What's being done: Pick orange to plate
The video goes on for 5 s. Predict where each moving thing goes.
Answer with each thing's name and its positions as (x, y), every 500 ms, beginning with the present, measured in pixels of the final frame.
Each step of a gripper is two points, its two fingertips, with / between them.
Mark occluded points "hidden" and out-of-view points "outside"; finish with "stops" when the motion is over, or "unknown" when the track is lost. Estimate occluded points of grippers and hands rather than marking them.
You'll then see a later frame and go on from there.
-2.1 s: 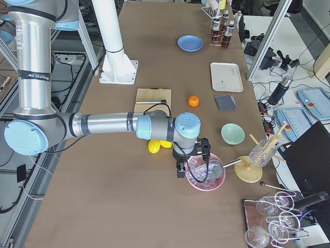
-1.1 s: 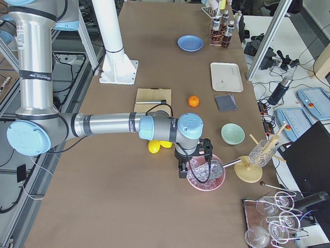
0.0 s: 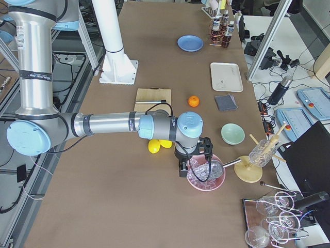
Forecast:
robot's left gripper: outside/(186, 2) outside/(186, 2) outside/(185, 2) outside/(184, 2) outside/(184, 2) (187, 1)/(185, 5) (186, 15)/(186, 18) (185, 29)/(186, 32) (186, 34)/(186, 37) (186, 37)/(187, 39) (186, 40)/(186, 40)
robot's right gripper: (181, 155)/(181, 174) (181, 155)/(182, 174) (181, 155)/(182, 173) (181, 156)/(182, 174) (181, 156)/(182, 175) (182, 153)/(184, 172) (186, 150)/(188, 168) (188, 147)/(189, 166) stops

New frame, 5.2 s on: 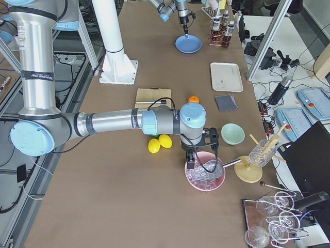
blue plate: (188, 44) (185, 52) (182, 61) (179, 67) (177, 71) (176, 73) stops
orange: (193, 101) (193, 101) (193, 101) (193, 101) (193, 101) (193, 101) (193, 101) (193, 101) (194, 99) (194, 95) (190, 88)
robot's left gripper: (186, 39)/(187, 39) (190, 35)/(191, 35) (183, 51)/(184, 51) (172, 63)/(172, 63) (173, 64)/(174, 65) (179, 57)/(182, 60) (184, 51)/(187, 54) (186, 49)/(189, 53) (186, 49)/(189, 53) (187, 49)/(189, 52) (191, 44)/(192, 48)
robot's right gripper: (188, 147)/(190, 165) (191, 141)/(192, 159) (200, 118)/(200, 133) (202, 102)/(202, 115) (202, 94)/(201, 107) (200, 91)/(200, 103) (195, 90)/(194, 101) (195, 91)/(194, 100) (195, 96)/(195, 105) (195, 95)/(195, 103) (192, 80)/(192, 88)

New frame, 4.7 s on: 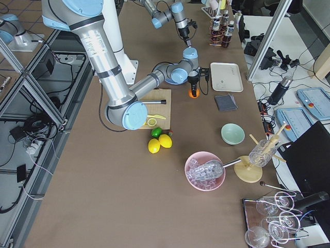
orange: (194, 93) (187, 83) (180, 74) (176, 70) (176, 71) (176, 72) (176, 72) hidden hidden hidden hidden
robot's left gripper: (188, 47)/(190, 51) (193, 38)/(193, 43) (195, 29)/(192, 35) (195, 28)/(193, 34) (195, 28)/(193, 34) (195, 28)/(193, 34) (194, 22)/(192, 28) outside/(192, 6) outside outside outside
robot's right gripper: (195, 88)/(195, 96) (188, 73)/(187, 80) (179, 66)/(178, 73) (178, 67)/(177, 73) (178, 69)/(177, 75) (178, 66)/(177, 74) (181, 58)/(179, 66) (190, 78)/(191, 88) (190, 117)/(192, 132) (185, 143)/(184, 161) (178, 156)/(177, 175)

